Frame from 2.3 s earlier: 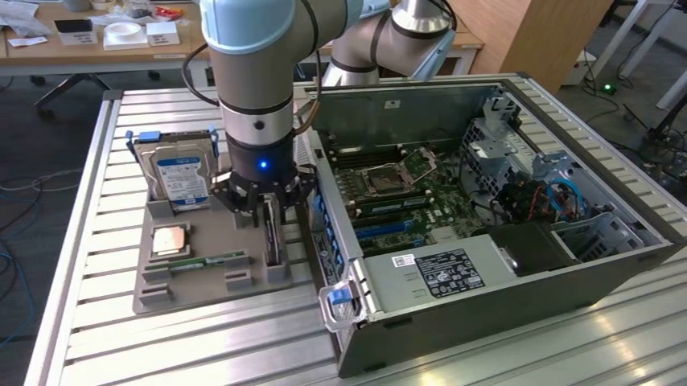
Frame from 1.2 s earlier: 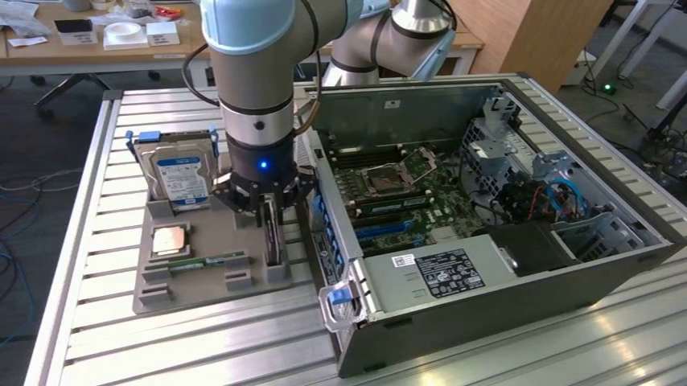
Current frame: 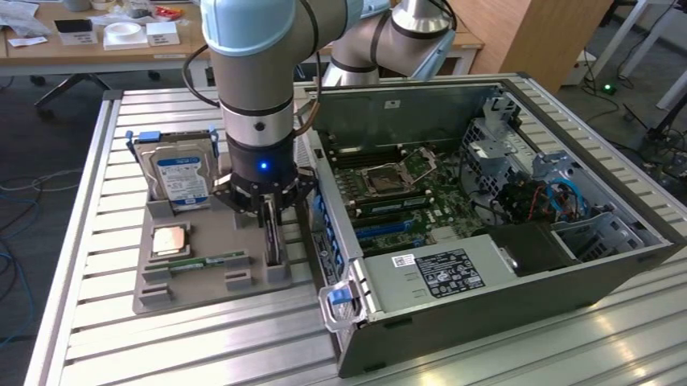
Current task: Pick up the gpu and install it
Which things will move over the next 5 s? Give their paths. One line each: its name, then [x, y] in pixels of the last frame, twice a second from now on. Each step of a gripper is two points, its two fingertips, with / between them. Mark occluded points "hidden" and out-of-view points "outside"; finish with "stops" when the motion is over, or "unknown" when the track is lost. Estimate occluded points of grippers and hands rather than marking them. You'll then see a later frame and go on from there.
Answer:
graphics card: [272, 229] [270, 229] [269, 229] [268, 229] [267, 229] [267, 229] [267, 229] [267, 229] [267, 228] [266, 219] [265, 210]
gripper: [279, 222]/[260, 224] [275, 223]/[264, 224] [275, 223]/[264, 224] [274, 223]/[262, 224] [271, 223]/[260, 225] [271, 223]/[260, 225] [271, 223]/[260, 225] [271, 223]/[260, 225] [271, 222]/[259, 224] [271, 217]/[259, 219] [270, 204]/[258, 205]

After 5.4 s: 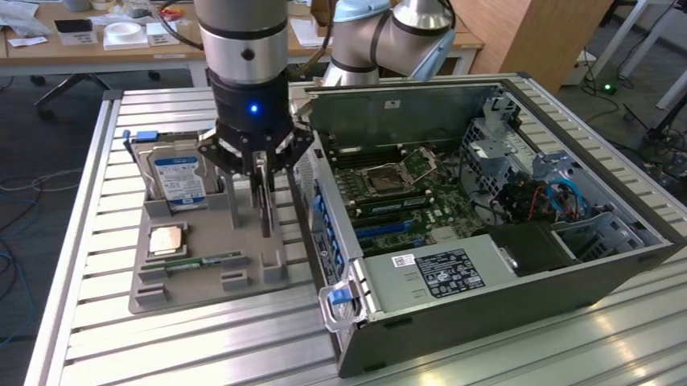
graphics card: [264, 195] [262, 181] [261, 166] [260, 151] [259, 135] [258, 128] [259, 123] [266, 123] [274, 122] [281, 121] [294, 120]
gripper: [269, 193]/[257, 195] [268, 178]/[255, 179] [267, 165]/[254, 166] [267, 151]/[252, 153] [266, 136]/[251, 138] [265, 124]/[250, 125] [265, 123]/[250, 124] [265, 123]/[250, 124] [272, 122]/[257, 123] [283, 121]/[268, 122] [295, 120]/[280, 121]

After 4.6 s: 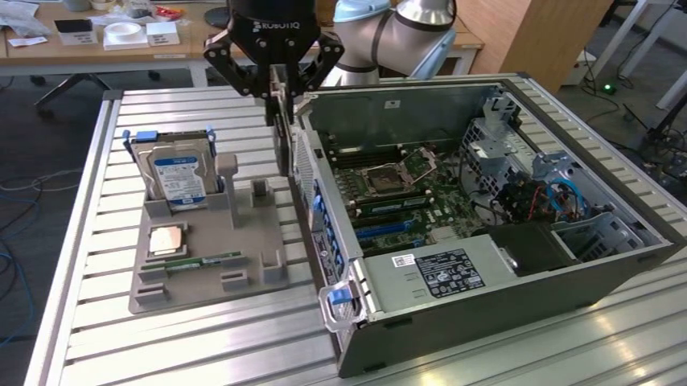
graphics card: [282, 121] [297, 120] [312, 119] [328, 118] [344, 117] [361, 116] [378, 115] [395, 113] [410, 112] [422, 111] [432, 110]
gripper: [285, 121]/[270, 122] [298, 120]/[283, 121] [312, 119]/[298, 119] [328, 117]/[314, 118] [345, 115]/[332, 116] [362, 114]/[349, 115] [379, 112]/[366, 113] [394, 110]/[382, 111] [409, 109]/[396, 109] [421, 107]/[409, 108] [433, 106]/[421, 106]

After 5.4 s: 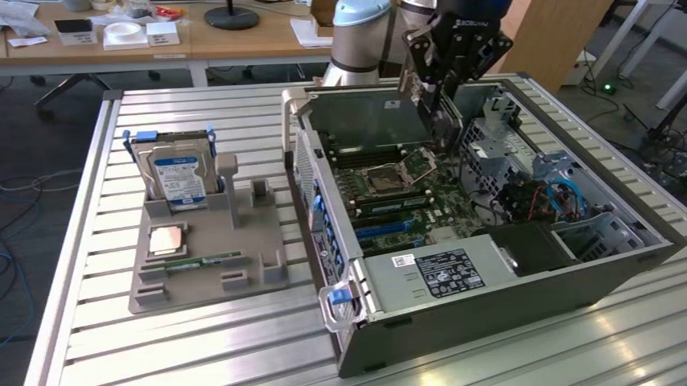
graphics card: [440, 109] [442, 109] [444, 108] [447, 108] [450, 108] [453, 107] [460, 106] [467, 105] [474, 105] stops
gripper: [441, 105]/[429, 105] [446, 104]/[434, 105] [446, 104]/[434, 105] [447, 104]/[435, 105] [451, 103]/[439, 104] [457, 103]/[446, 103] [464, 102]/[453, 103] [472, 101]/[461, 102] [482, 100]/[471, 101] [490, 100]/[479, 100] [491, 100]/[481, 101]

